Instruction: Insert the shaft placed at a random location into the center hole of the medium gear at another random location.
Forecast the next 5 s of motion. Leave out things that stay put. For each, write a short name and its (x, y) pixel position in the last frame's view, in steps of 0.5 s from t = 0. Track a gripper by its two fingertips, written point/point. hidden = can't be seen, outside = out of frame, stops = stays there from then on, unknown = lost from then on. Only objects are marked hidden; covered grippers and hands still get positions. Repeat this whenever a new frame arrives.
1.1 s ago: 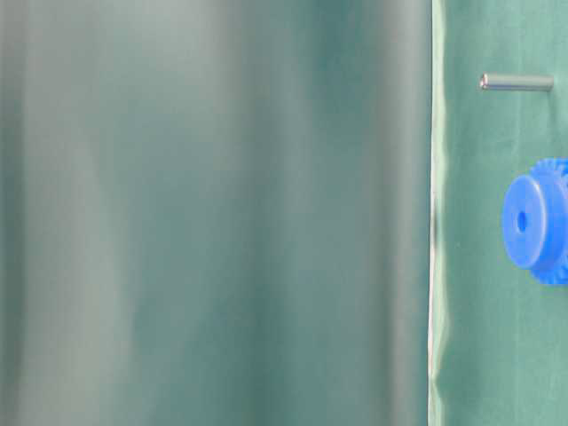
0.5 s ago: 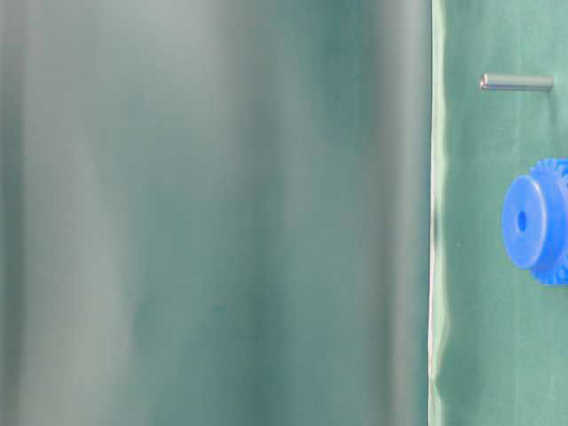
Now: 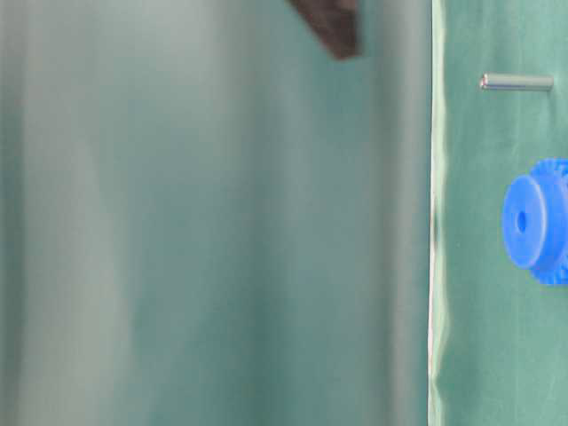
silver metal shaft: (517, 83) (517, 83) (517, 83) (501, 84) (425, 92) (413, 95) (421, 193) (429, 227) (480, 223) (502, 222) (539, 221)
black robot gripper: (353, 53)/(341, 56) (437, 76)/(417, 73) (505, 94)/(482, 88) (483, 94)/(474, 92) (404, 101)/(398, 99) (393, 105)/(387, 104) (398, 203)/(392, 200) (404, 239)/(397, 235) (454, 236)/(446, 233) (476, 237)/(468, 233) (513, 235)/(503, 231)

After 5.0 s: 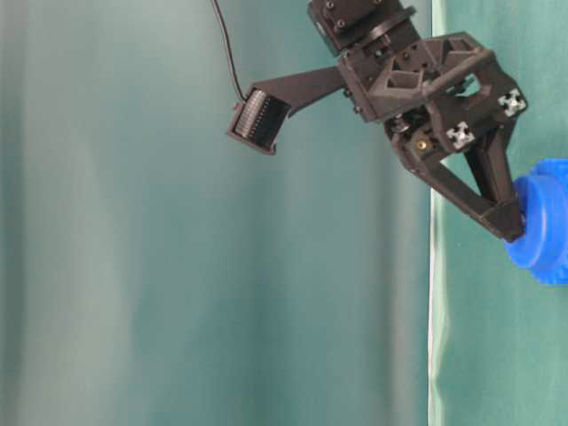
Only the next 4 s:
black robot gripper: (514, 235)/(504, 231) (515, 237)/(505, 232) (523, 238)/(499, 228) (479, 209)/(457, 202) (435, 181)/(415, 175) (390, 152)/(373, 149) (359, 44)/(347, 59) (354, 29)/(343, 45) (354, 29)/(343, 45)

